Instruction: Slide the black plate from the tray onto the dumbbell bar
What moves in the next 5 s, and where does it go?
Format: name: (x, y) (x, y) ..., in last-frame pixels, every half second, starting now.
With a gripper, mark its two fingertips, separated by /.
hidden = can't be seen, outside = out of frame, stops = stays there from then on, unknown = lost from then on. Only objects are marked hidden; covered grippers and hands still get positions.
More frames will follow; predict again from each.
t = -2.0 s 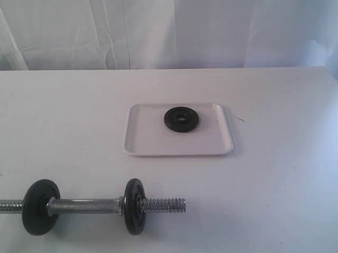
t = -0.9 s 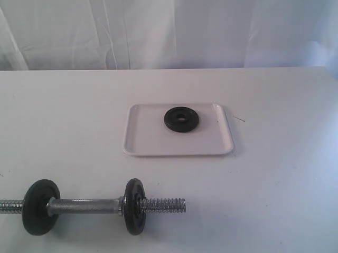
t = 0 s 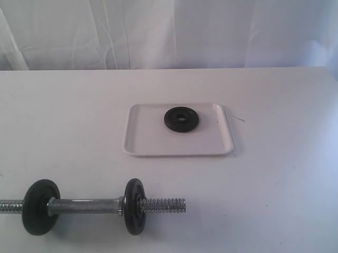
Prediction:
chrome dumbbell with black plates: (88, 206) (88, 206) (88, 206) (88, 206) (88, 206) (88, 206) (88, 207) (87, 208) (87, 211) (84, 210) (80, 207)
robot's left gripper: outside outside outside (56, 169)/(57, 171) (88, 193)/(88, 204) (98, 188)/(97, 222) (100, 198)/(100, 231) (99, 202)/(100, 229) (99, 207)/(99, 226) (96, 208)/(95, 227) (94, 196)/(94, 215)

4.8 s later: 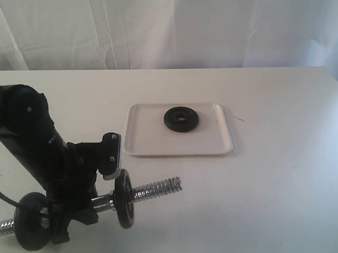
chrome dumbbell with black plates: (81, 208) (79, 205) (78, 202) (79, 201) (79, 200) (79, 200) (79, 201) stops
robot's left gripper: (95, 201)/(94, 221) (92, 192)/(94, 211) (91, 192)/(94, 210) (92, 189)/(98, 205) stops
robot's right gripper: outside outside outside outside outside (299, 78)/(299, 78) (231, 83)/(231, 83) (208, 109)/(208, 109) (187, 112)/(217, 105) (164, 104)/(201, 92) (163, 113)/(196, 101)

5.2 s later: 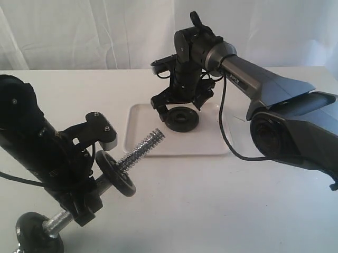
black weight plate: (181, 119) (181, 119) (181, 119) (180, 119) (180, 119) (180, 119) (187, 106) (198, 85) (243, 110) (213, 145) (199, 162)
chrome dumbbell with black plates: (79, 204) (79, 204) (79, 205) (79, 205) (79, 206) (79, 206) (79, 206) (79, 206) (79, 206) (82, 211) (83, 211)
robot's left gripper: (91, 191)/(100, 205) (91, 191)/(100, 205) (90, 193)/(99, 207) (90, 193)/(99, 207) (90, 193)/(99, 207) (90, 193)/(99, 207) (90, 193)/(99, 207) (90, 194)/(98, 209) (91, 195)/(96, 211) (98, 200)/(100, 219) (99, 200)/(101, 219)
robot's right gripper: (164, 119)/(197, 107) (163, 125)/(196, 114) (164, 124)/(194, 115) (164, 124)/(194, 115) (162, 124)/(195, 114) (164, 127)/(197, 117) (166, 127)/(197, 117) (176, 89)/(213, 79) (207, 110)/(251, 101) (187, 152)/(220, 129) (177, 172)/(200, 145)

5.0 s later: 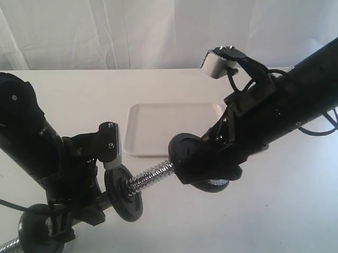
black weight plate: (199, 162) (194, 141) (192, 142) (191, 143) (187, 146) (175, 157) (163, 167) (150, 176) (146, 178) (139, 184) (136, 197)
chrome dumbbell with black plates: (83, 211) (83, 211) (87, 209) (90, 208) (93, 207) (93, 208) (94, 209) (93, 210) (92, 210) (90, 210) (84, 214)
robot's left gripper: (99, 200)/(101, 219) (100, 200)/(101, 219) (106, 200)/(108, 218) (107, 197)/(111, 214) (108, 196)/(112, 213) (108, 197)/(112, 214) (108, 198)/(111, 216) (107, 200)/(111, 217) (107, 199)/(111, 217) (108, 199)/(112, 216) (99, 205)/(99, 225)
robot's right gripper: (177, 172)/(200, 145) (175, 139)/(196, 136) (174, 134)/(194, 138) (173, 133)/(193, 139) (171, 135)/(192, 144) (161, 145)/(183, 154) (145, 159)/(170, 165) (129, 164)/(154, 180) (128, 161)/(153, 178) (156, 135)/(178, 162) (212, 99)/(212, 99)

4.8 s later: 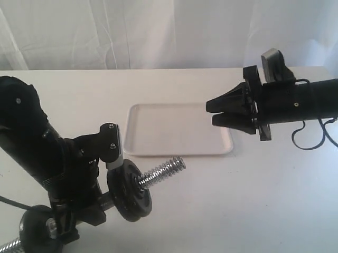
black weight plate: (135, 188) (138, 210) (140, 218) (141, 221) (142, 221) (141, 221) (142, 222) (176, 198) (207, 188) (226, 173) (232, 167)
chrome dumbbell with black plates: (84, 211) (84, 219) (85, 222) (86, 223) (86, 224) (86, 224) (87, 225) (125, 197) (160, 182) (181, 167) (187, 163)
robot's left gripper: (102, 200)/(104, 218) (102, 211)/(101, 231) (103, 217)/(102, 237) (104, 219)/(102, 239) (101, 217)/(100, 244) (94, 225)/(93, 250) (96, 226)/(94, 244) (129, 194)/(127, 212) (168, 176)/(167, 192) (191, 157)/(191, 172) (195, 157)/(196, 172)
robot's right gripper: (200, 108)/(209, 127) (190, 86)/(190, 86) (167, 103)/(167, 103) (167, 103)/(167, 103) (167, 103)/(167, 103) (167, 103)/(167, 103) (167, 103)/(167, 103) (169, 86)/(169, 86) (171, 83)/(171, 83) (173, 75)/(173, 75) (174, 76)/(174, 76)

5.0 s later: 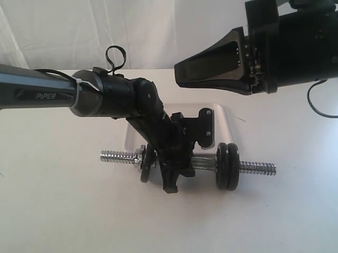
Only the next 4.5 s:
black weight plate: (232, 167) (233, 164) (232, 163) (233, 163) (233, 164) (232, 163) (232, 161) stops
robot's left gripper: (195, 157)/(196, 172) (194, 157)/(196, 171) (193, 158)/(197, 172) (194, 160)/(197, 174) (193, 161)/(196, 175) (193, 159)/(196, 174) (193, 159)/(196, 174) (196, 144)/(202, 170) (196, 144)/(202, 170) (153, 144)/(160, 167)
robot's right gripper: (174, 76)/(174, 76) (174, 77)/(174, 77) (174, 77)/(174, 77) (174, 77)/(174, 77) (174, 77)/(174, 77) (174, 77)/(174, 77) (174, 77)/(174, 77) (174, 77)/(174, 77) (174, 77)/(174, 77) (196, 66)/(196, 66)

